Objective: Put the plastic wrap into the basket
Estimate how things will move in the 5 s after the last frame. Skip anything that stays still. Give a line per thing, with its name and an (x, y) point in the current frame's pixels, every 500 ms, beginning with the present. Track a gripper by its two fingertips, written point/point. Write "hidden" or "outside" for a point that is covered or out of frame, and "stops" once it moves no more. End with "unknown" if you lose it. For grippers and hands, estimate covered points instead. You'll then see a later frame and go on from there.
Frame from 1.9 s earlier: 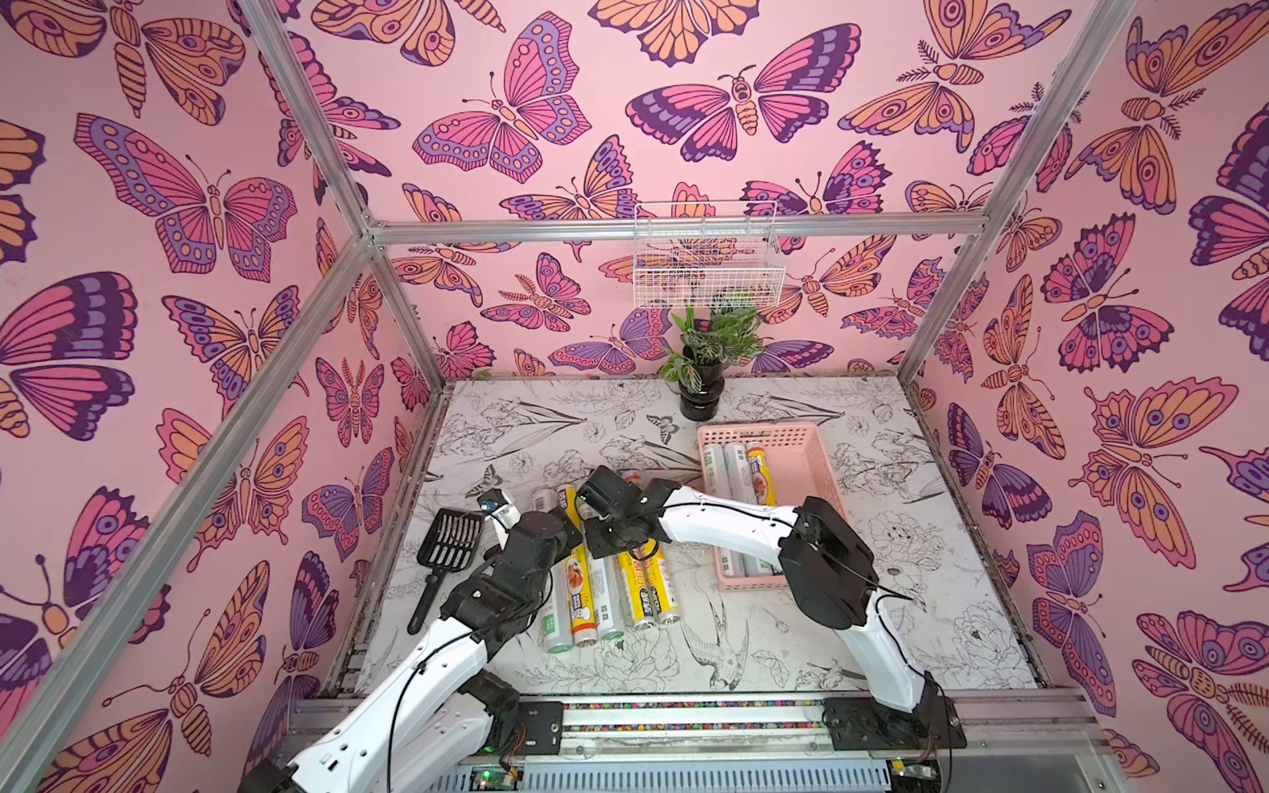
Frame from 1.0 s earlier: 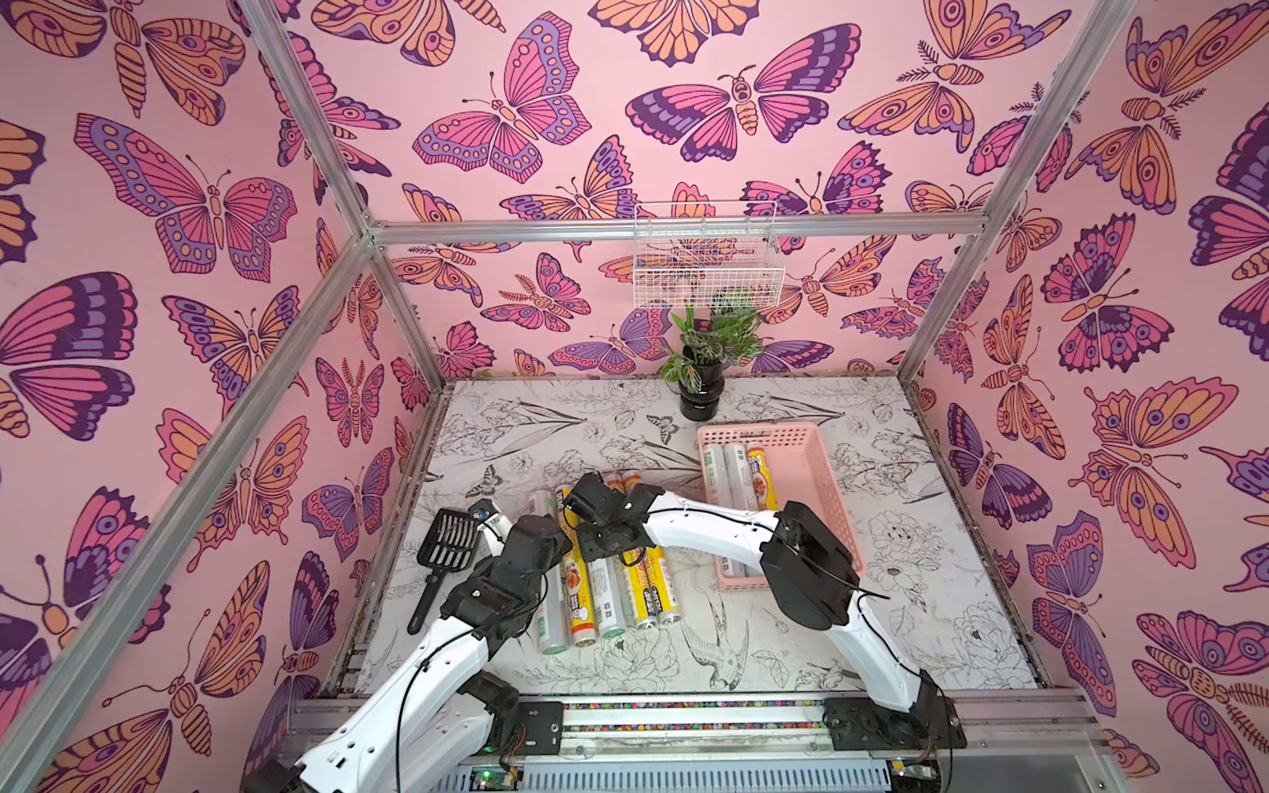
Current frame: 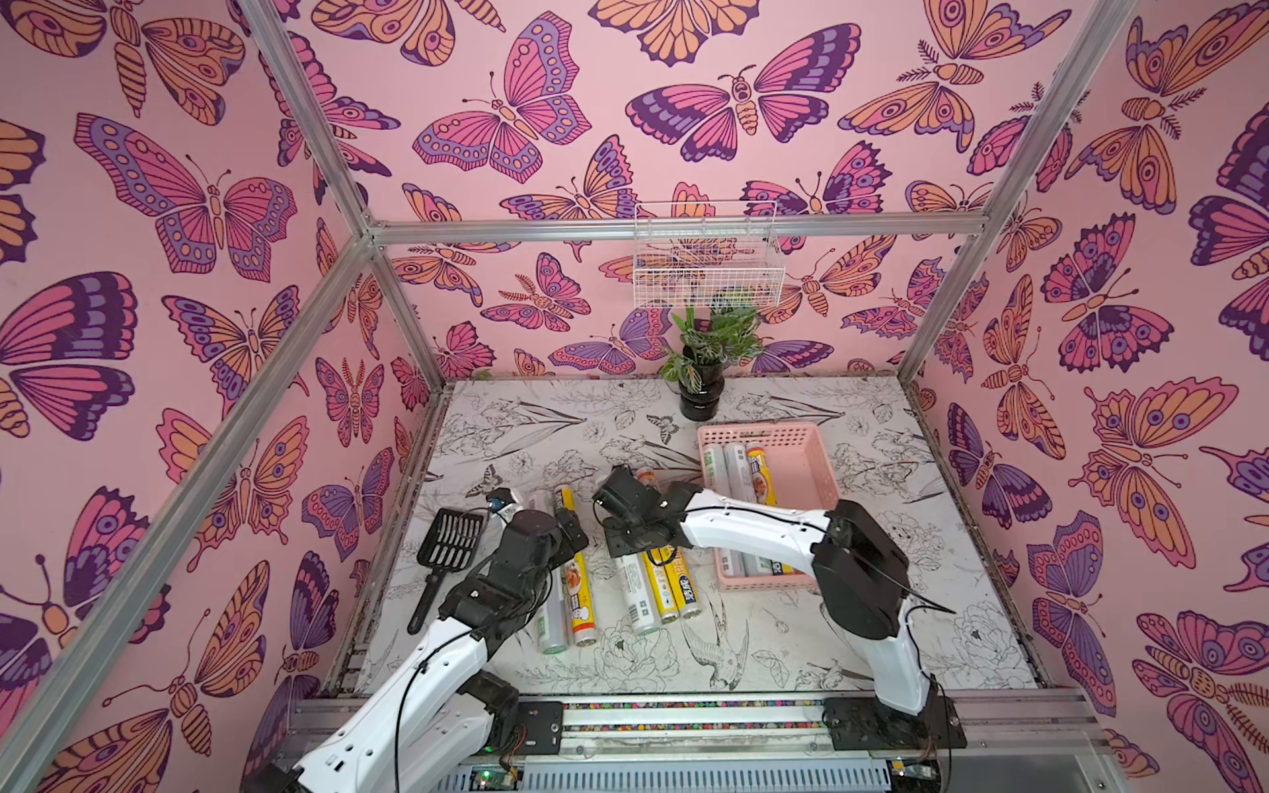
white and green plastic wrap roll: (629, 553) (672, 510) (755, 480) (806, 487) (809, 496) (807, 502) (800, 500) stops
left gripper: (573, 515)/(591, 543) (627, 480)/(638, 506) (728, 466)/(736, 492) (759, 464)/(763, 494) (763, 464)/(767, 494) (761, 464)/(765, 494) (759, 465)/(763, 494) (757, 466)/(761, 494) (757, 466)/(761, 494) (755, 466)/(759, 494) (736, 468)/(740, 498)
right gripper: (613, 549)/(638, 545) (658, 498)/(684, 498) (742, 466)/(767, 470) (792, 470)/(818, 472) (793, 481)/(819, 481) (790, 486)/(816, 486) (783, 485)/(811, 485) (779, 488)/(807, 488) stops

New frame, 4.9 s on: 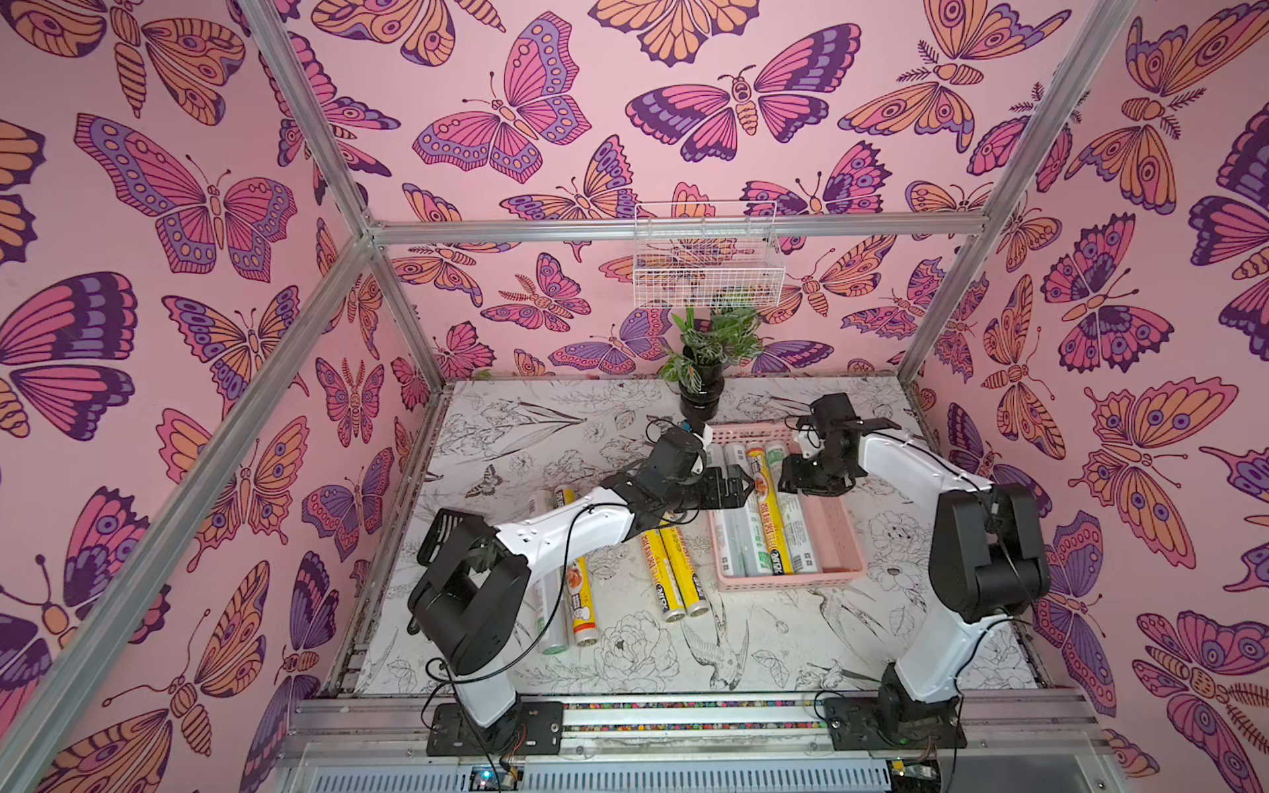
clear plastic wrap roll with green label: (549, 569) (549, 569) (549, 569) (549, 569) (549, 566) (549, 556) (557, 544) (668, 499) (749, 472) (783, 486) (789, 498)
left gripper: (746, 468)/(749, 498) (672, 472)/(678, 502) (601, 515)/(620, 529) (535, 556)/(565, 555) (535, 560)/(567, 558) (536, 550)/(565, 548) (545, 538)/(571, 536) (657, 494)/(683, 492) (736, 470)/(763, 467) (769, 484)/(797, 476) (775, 493)/(801, 486)
right gripper: (777, 486)/(807, 486) (738, 470)/(754, 484) (696, 481)/(710, 498) (656, 492)/(669, 512) (647, 497)/(661, 517) (653, 494)/(667, 514) (664, 491)/(677, 511) (744, 474)/(754, 499) (800, 470)/(808, 497) (811, 477)/(818, 503) (808, 483)/(815, 509)

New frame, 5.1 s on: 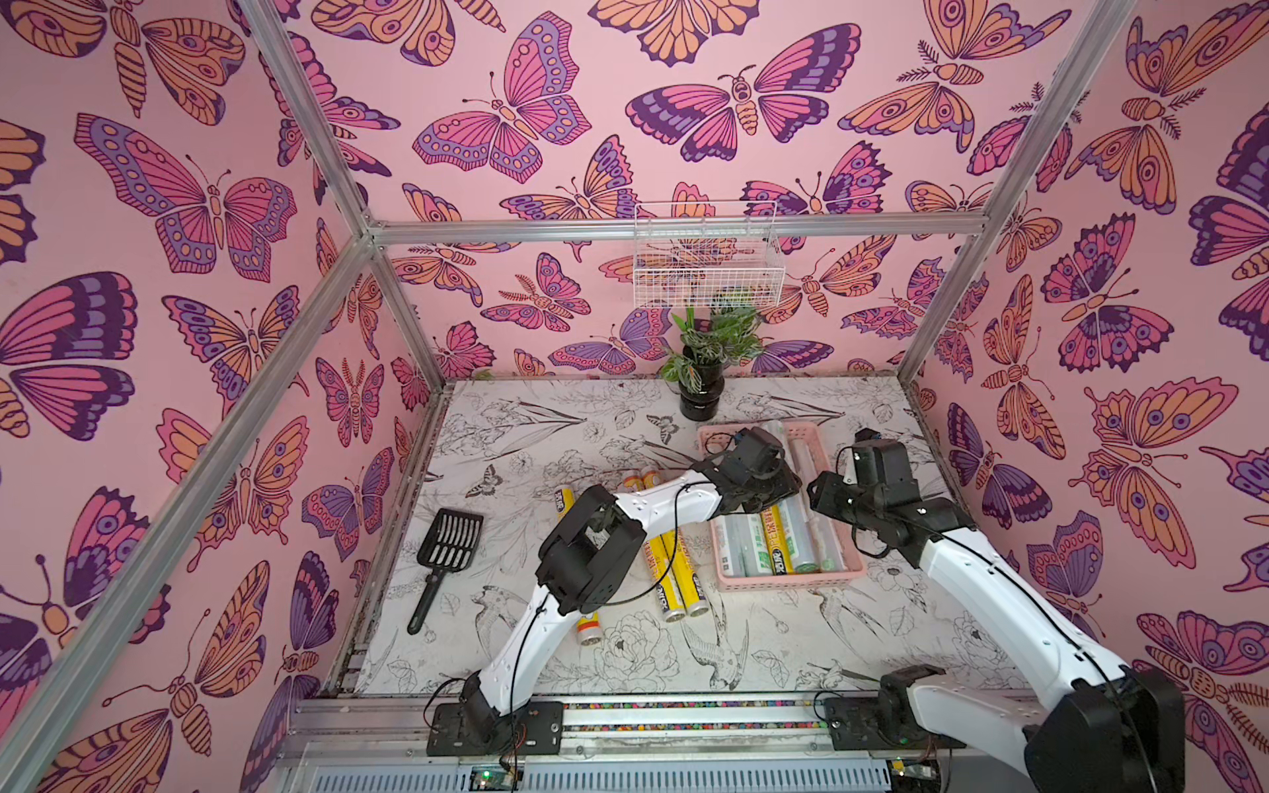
yellow and red plastic wrap roll: (579, 563) (579, 563) (579, 563) (579, 563) (579, 563) (579, 563) (579, 563) (579, 563) (582, 556) (628, 490) (721, 476)
left gripper: (775, 494)/(801, 488) (777, 500)/(804, 494) (777, 499)/(805, 493) (750, 492)/(776, 492) (687, 479)/(703, 493) (613, 510)/(636, 519) (567, 552)/(599, 550) (563, 567)/(597, 565) (570, 557)/(596, 555) (616, 494)/(641, 490) (709, 477)/(734, 473)
right gripper: (807, 484)/(815, 510) (804, 486)/(812, 511) (805, 486)/(813, 511) (787, 486)/(797, 512) (741, 487)/(757, 513) (681, 496)/(700, 521) (636, 510)/(652, 533) (635, 510)/(651, 533) (641, 508)/(656, 532) (702, 481)/(718, 511) (764, 477)/(774, 510)

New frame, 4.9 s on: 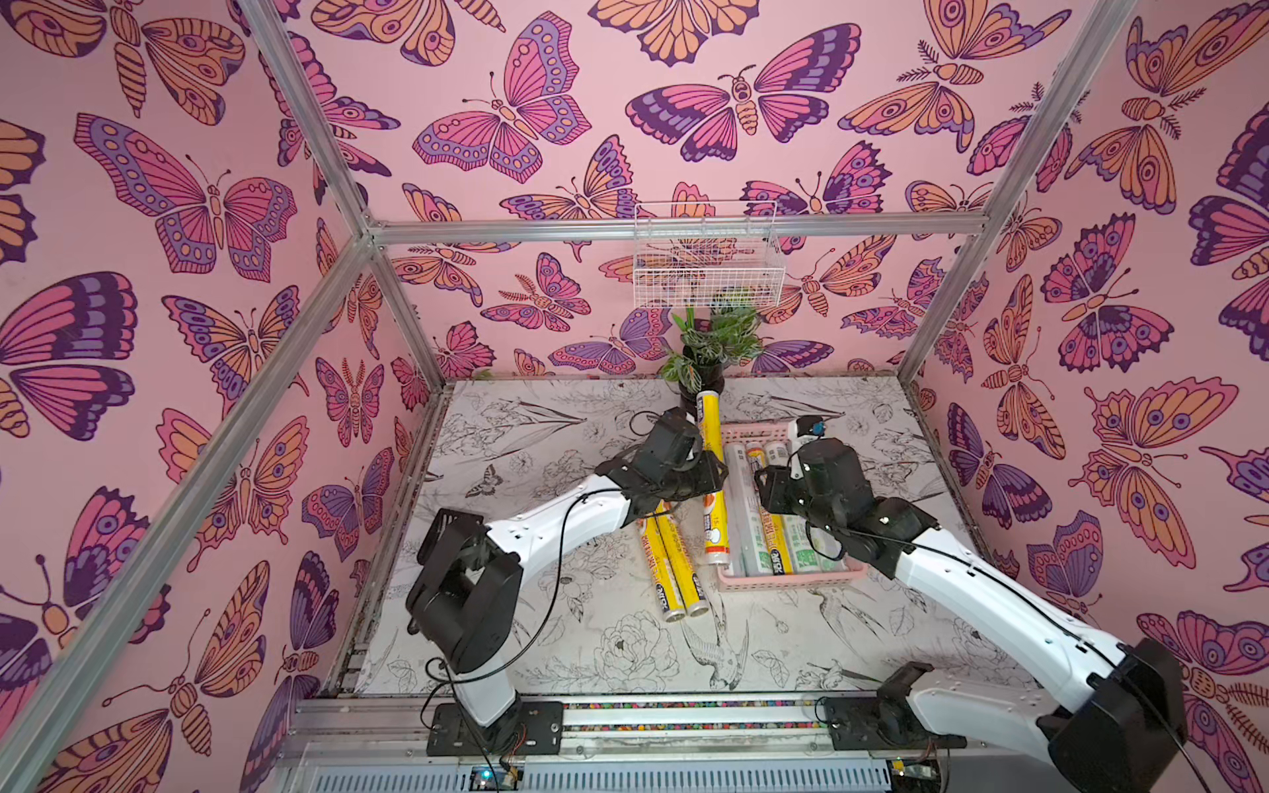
yellow and red plastic wrap roll: (712, 476) (755, 476) (761, 492) (763, 490) (766, 495) stops
left gripper: (700, 478)/(726, 474) (744, 474)/(767, 470) (749, 488)/(773, 484) (752, 488)/(775, 484) (753, 494)/(778, 490) (754, 500)/(781, 496) (708, 505)/(732, 508) (663, 510)/(683, 520) (621, 515)/(637, 531) stops
right gripper: (755, 476)/(767, 510) (797, 484)/(803, 513) (793, 488)/(799, 515) (791, 492)/(797, 519) (791, 492)/(797, 519) (791, 492)/(797, 519) (747, 496)/(757, 523) (703, 501)/(716, 526) (660, 506)/(678, 529) (654, 531)/(684, 525) (657, 537)/(686, 529)

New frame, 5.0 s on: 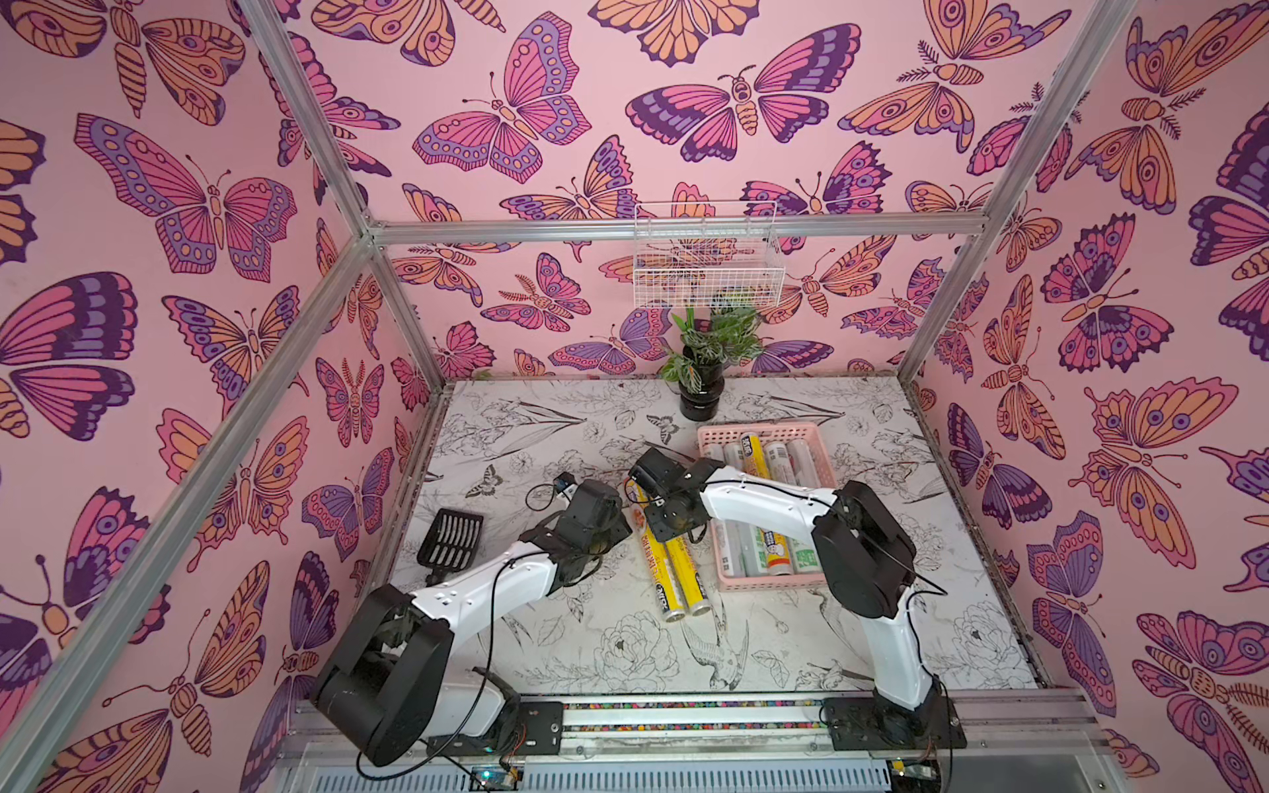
yellow plastic wrap roll: (674, 541) (679, 540) (702, 497) (729, 496) (740, 502) stops
left gripper: (619, 515)/(632, 533) (620, 520)/(634, 536) (628, 517)/(642, 533) (639, 510)/(653, 527) (644, 506)/(660, 523) (646, 504)/(660, 521) (646, 504)/(660, 521) (641, 506)/(655, 523) (618, 514)/(632, 532) stops
right gripper: (656, 537)/(686, 529) (661, 539)/(688, 531) (687, 499)/(713, 494) (715, 489)/(741, 487) (724, 494)/(752, 492) (724, 496)/(754, 494) (724, 489)/(755, 488) (709, 480)/(737, 483) (653, 510)/(678, 515) (640, 529)/(670, 523) (642, 535)/(671, 529)

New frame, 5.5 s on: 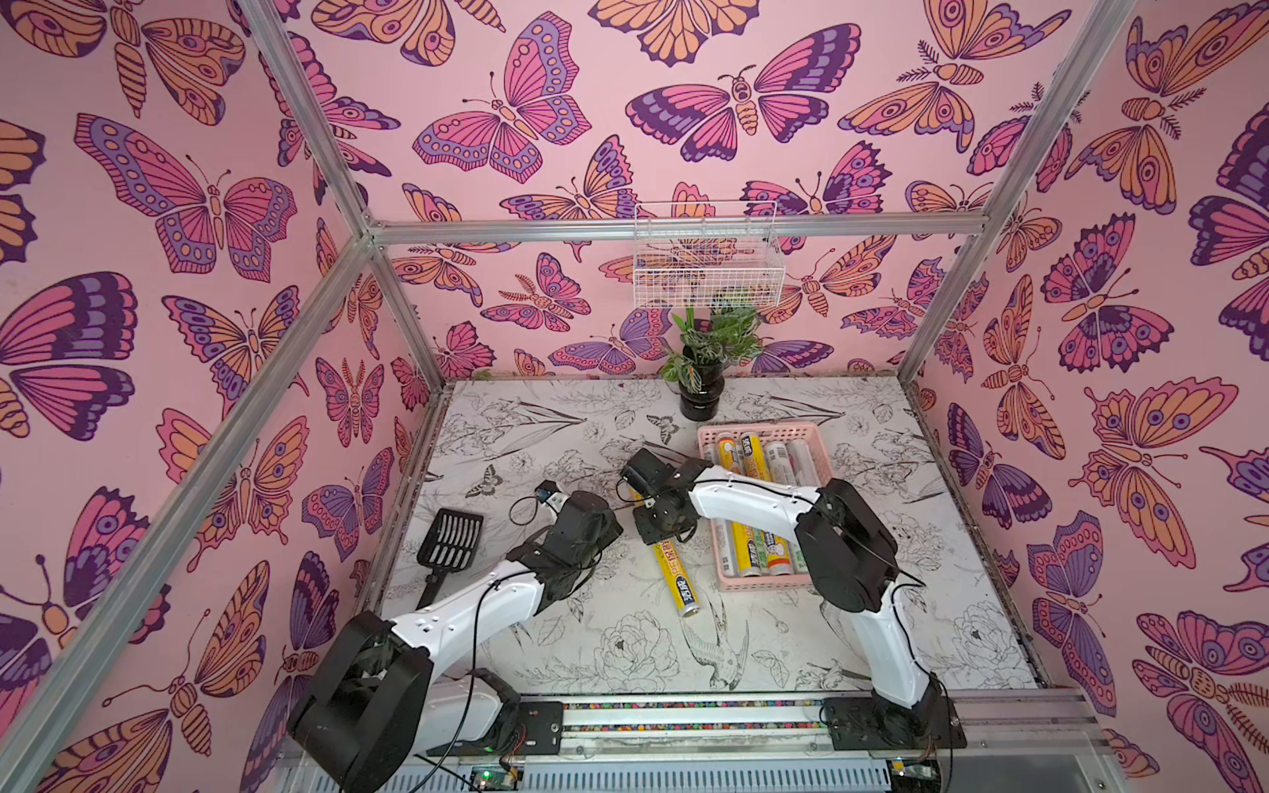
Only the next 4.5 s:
yellow plastic wrap roll: (662, 543) (682, 532) (750, 489) (806, 485) (814, 493) (805, 498) (799, 500) stops
left gripper: (609, 515)/(623, 533) (629, 501)/(641, 523) (691, 470)/(695, 494) (761, 462)/(763, 488) (783, 463)/(785, 490) (785, 465)/(787, 492) (784, 466)/(786, 494) (781, 467)/(783, 495) stops
right gripper: (644, 539)/(672, 531) (666, 525)/(692, 518) (736, 484)/(763, 483) (792, 473)/(820, 474) (798, 478)/(826, 479) (789, 483)/(816, 483) stops

